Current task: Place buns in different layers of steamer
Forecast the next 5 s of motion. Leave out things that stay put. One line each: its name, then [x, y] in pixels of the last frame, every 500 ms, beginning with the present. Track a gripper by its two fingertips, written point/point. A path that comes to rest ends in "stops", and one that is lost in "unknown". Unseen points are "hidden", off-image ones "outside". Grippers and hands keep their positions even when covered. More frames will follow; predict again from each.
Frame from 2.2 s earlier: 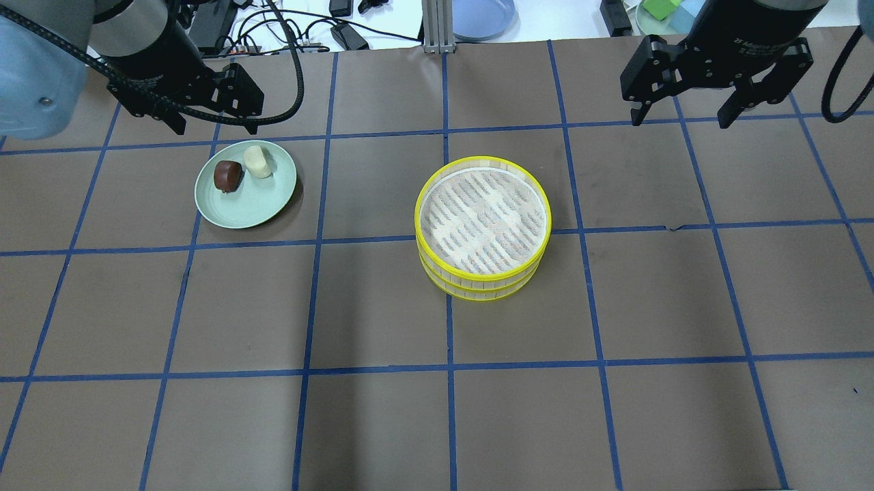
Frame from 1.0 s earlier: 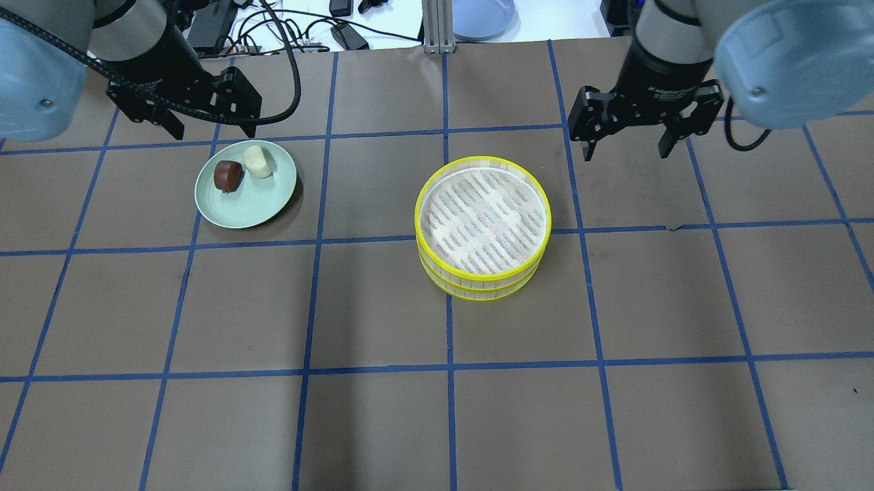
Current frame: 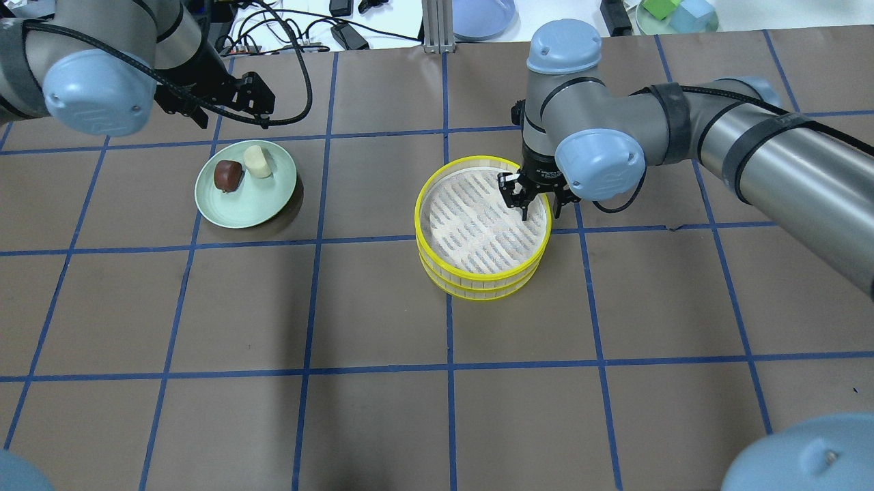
yellow-rimmed steamer tier: [482, 222] [480, 208] [530, 186] [603, 185] [672, 200] [701, 207] [701, 208] [701, 209] [690, 204] [637, 206] [569, 213]
white bun: [257, 161] [257, 161] [257, 161] [258, 160] [260, 158] [301, 156] [371, 155] [451, 184] [462, 226] hidden hidden
robot's left gripper: [208, 125]/[264, 125] [217, 136]/[264, 134] [239, 147]/[276, 146] [248, 157]/[277, 156] [259, 155]/[264, 155] [283, 140]/[287, 139] [358, 139]/[361, 137] [447, 174]/[450, 172] [457, 217]/[482, 204] [427, 200]/[474, 179] [308, 152]/[354, 143]
robot's right gripper: [524, 217]/[555, 216] [544, 201]/[549, 201] [592, 178]/[597, 178] [732, 168]/[739, 167] [788, 185]/[795, 184] [789, 189]/[796, 188] [789, 189]/[795, 188] [788, 189]/[795, 188] [782, 187]/[789, 186] [722, 181]/[728, 180] [599, 206]/[604, 206]

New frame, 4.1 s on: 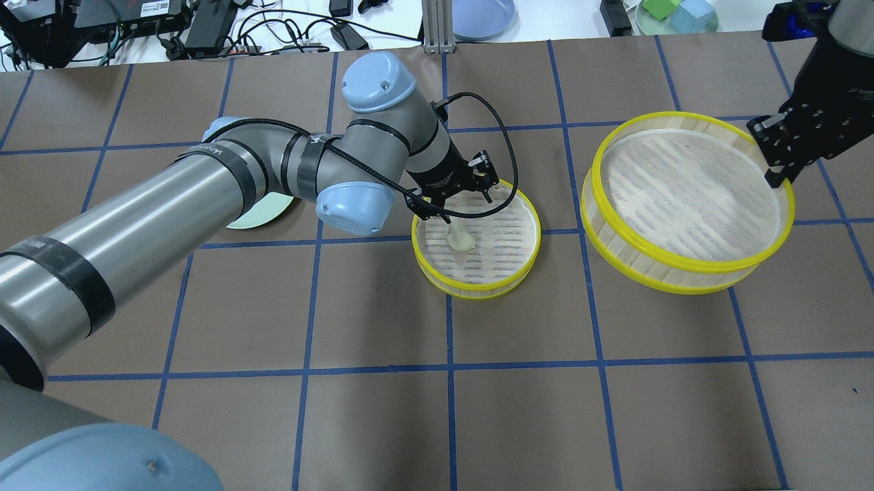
yellow-rimmed steamer tier: [687, 202] [618, 208] [550, 214] [482, 221] stops
brown bun: hidden hidden hidden [232, 173] [229, 172] [226, 171] [225, 159] [271, 140] [359, 147] [447, 182] [467, 202]
robot's left gripper: [452, 218]/[487, 200] [398, 183]/[445, 165] [280, 148]/[326, 142] [217, 149]/[261, 156] [203, 158]/[242, 169] [217, 171]/[239, 177] [221, 159]/[227, 160] [262, 135]/[268, 135] [358, 137]/[363, 135] [452, 182]/[457, 179] [465, 206]/[491, 195]
robot's right gripper: [772, 185]/[779, 184] [690, 186]/[695, 186] [574, 211]/[579, 211] [545, 216]/[550, 216] [542, 213]/[547, 213] [535, 215]/[550, 214] [526, 179]/[586, 173] [549, 163]/[626, 156] [599, 144]/[679, 141] stops

